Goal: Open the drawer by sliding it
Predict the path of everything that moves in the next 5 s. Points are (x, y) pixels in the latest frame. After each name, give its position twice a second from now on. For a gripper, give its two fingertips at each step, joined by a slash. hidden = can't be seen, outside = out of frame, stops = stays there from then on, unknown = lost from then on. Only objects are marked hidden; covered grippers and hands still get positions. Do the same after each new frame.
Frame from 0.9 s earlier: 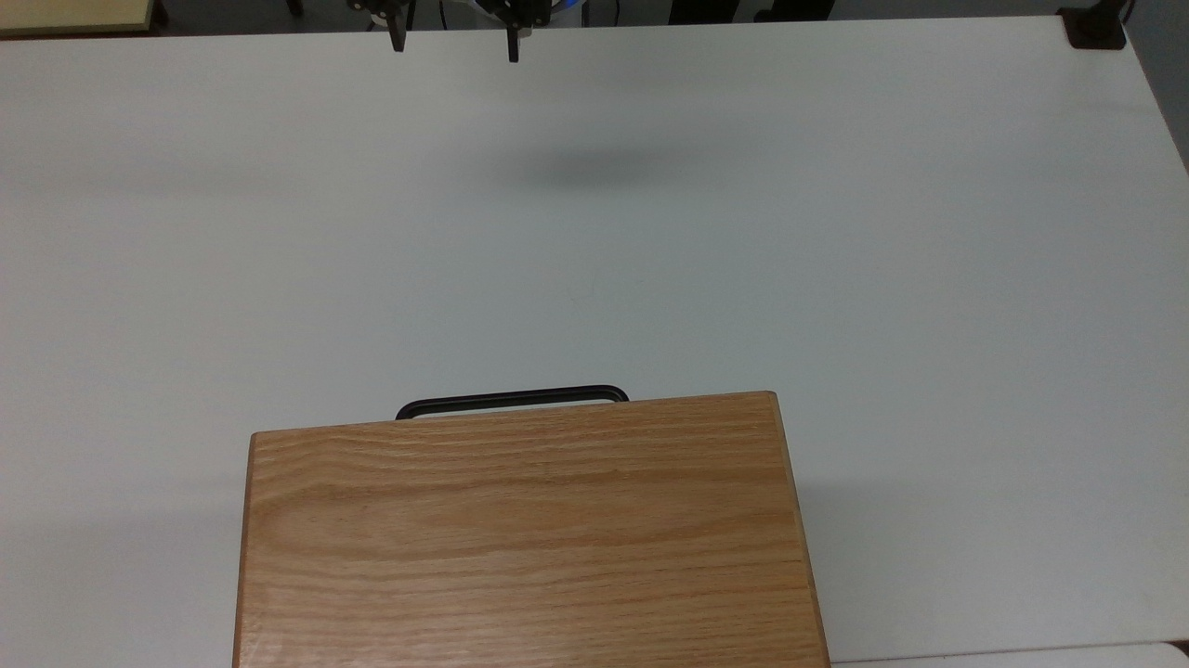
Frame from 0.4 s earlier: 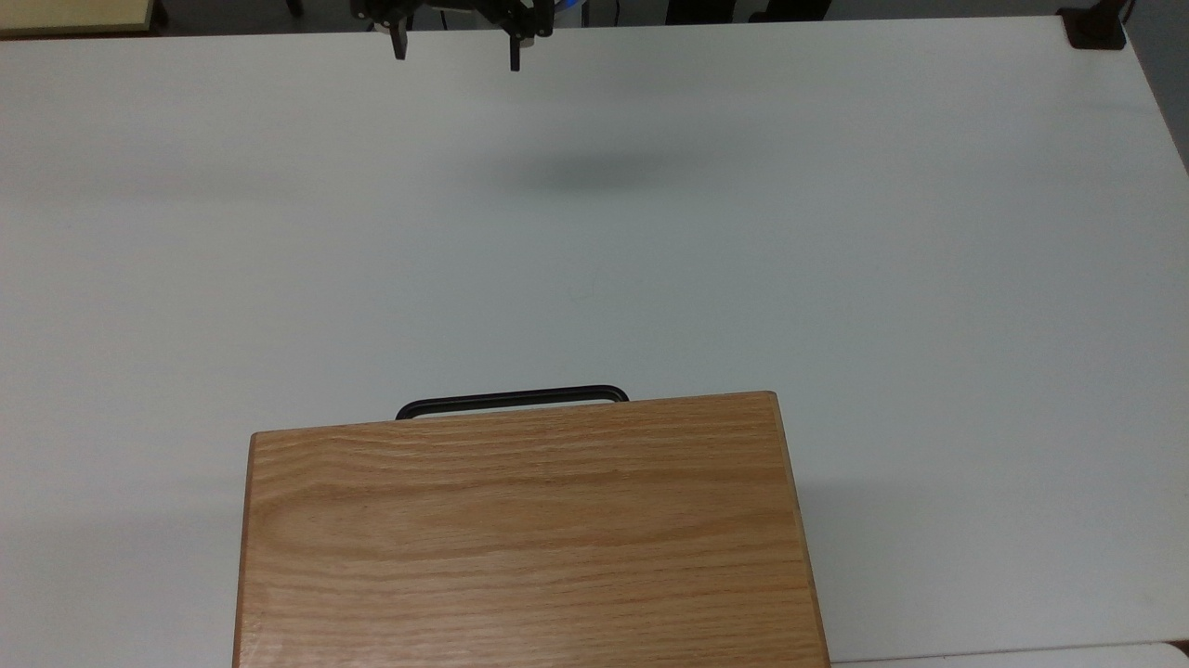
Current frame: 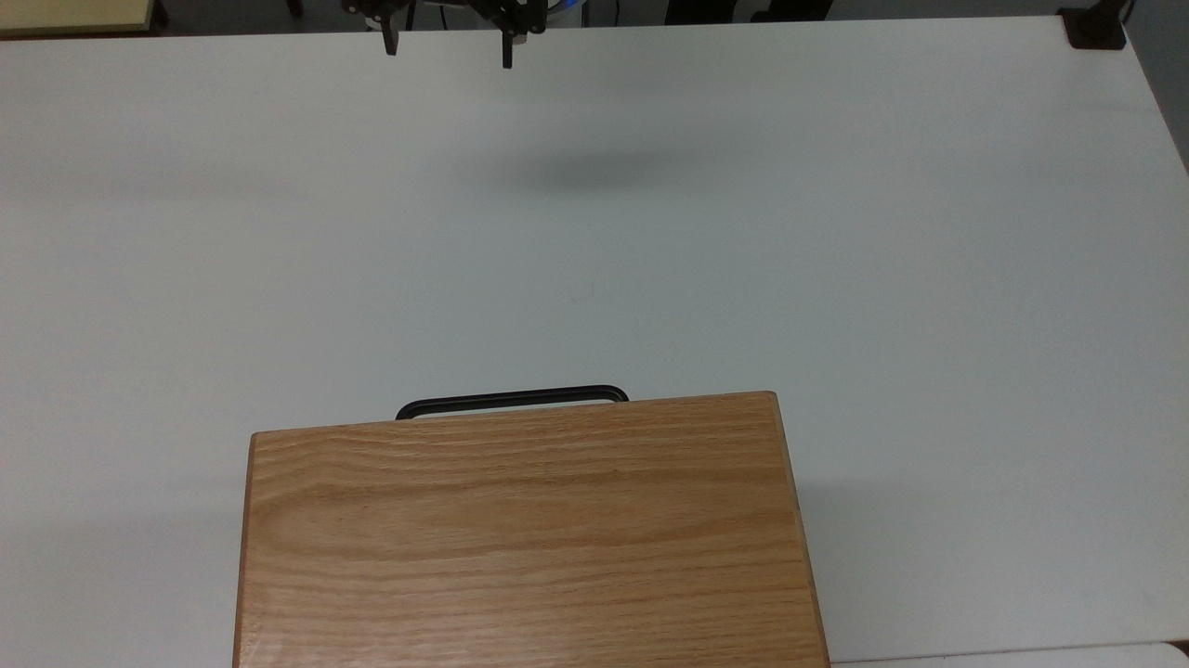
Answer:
wooden drawer with black handle: (528, 546) (528, 546) (528, 546) (528, 546) (528, 546) (528, 546) (528, 546) (526, 524) (520, 433) (512, 345) (511, 324)
gripper: (401, 50)/(504, 61) (402, 35)/(491, 78) (442, 80)/(494, 142) (463, 186)/(473, 249) (498, 293)/(492, 340) (508, 380)/(502, 409) (515, 398)/(514, 406) (516, 392)/(515, 399) (512, 284)/(511, 289) (504, 187)/(502, 191) (477, 146)/(470, 158)

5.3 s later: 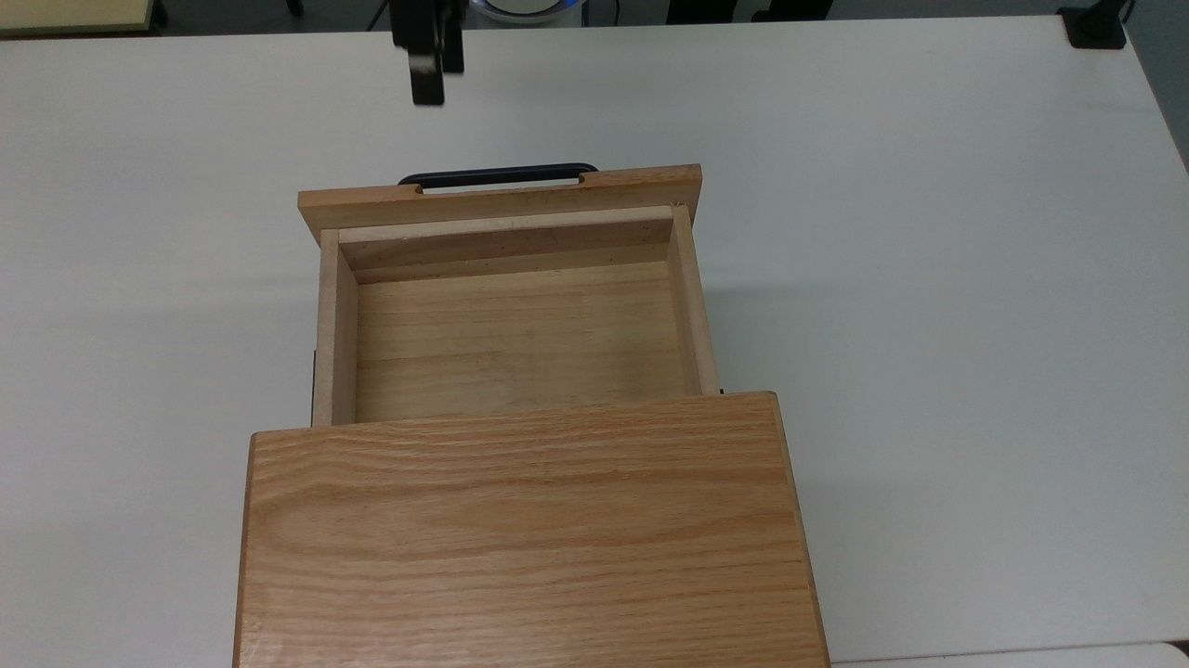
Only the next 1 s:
gripper: (452, 78)/(432, 105) outside/(438, 18) outside/(490, 3)

